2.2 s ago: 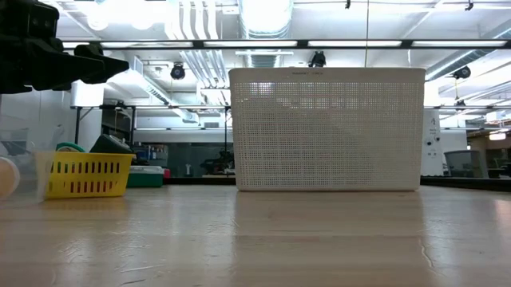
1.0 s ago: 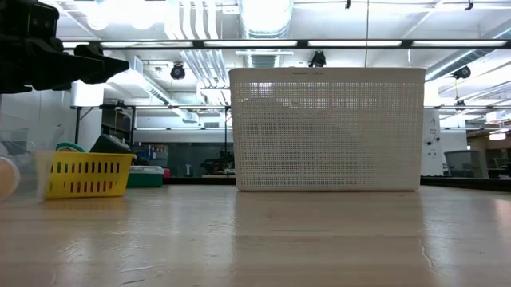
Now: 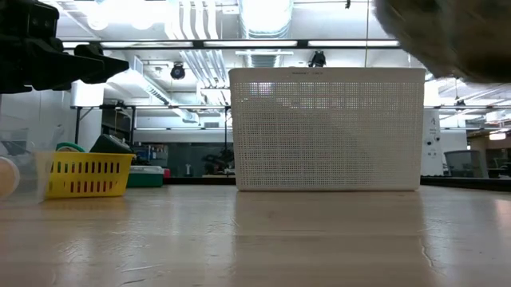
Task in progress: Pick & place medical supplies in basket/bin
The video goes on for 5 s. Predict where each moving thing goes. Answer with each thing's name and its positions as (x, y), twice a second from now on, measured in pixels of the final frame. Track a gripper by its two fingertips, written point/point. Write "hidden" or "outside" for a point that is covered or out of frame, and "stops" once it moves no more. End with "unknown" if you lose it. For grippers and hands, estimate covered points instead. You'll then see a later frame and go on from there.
gray patterned soft bundle: (455, 28) hidden hidden (350, 2) (331, 18) (330, 67) (325, 97) hidden hidden hidden hidden
robot's right gripper: outside outside outside outside (329, 0)/outside (312, 59)/(315, 57) (308, 106)/(311, 104) (304, 117)/(308, 115) (303, 113)/(307, 112) (297, 113)/(309, 111) (292, 114)/(310, 111)

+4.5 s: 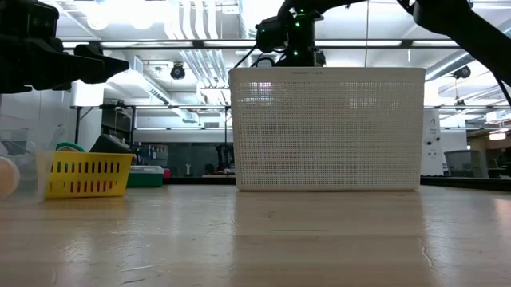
robot's right gripper: (297, 113)/(309, 111) (292, 114)/(310, 111) (293, 86)/(311, 89) (291, 23)/(307, 39) outside/(297, 17) outside/(292, 4) outside outside outside outside outside

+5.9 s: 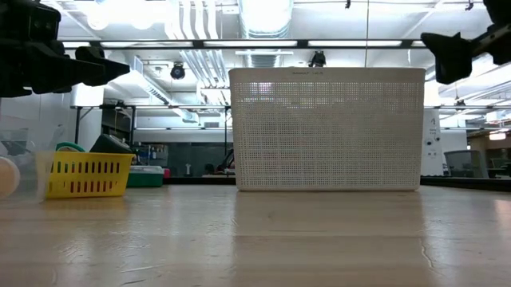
robot's right gripper: outside/(421, 38) (482, 13)/(422, 48) (482, 23)/(421, 55) stops

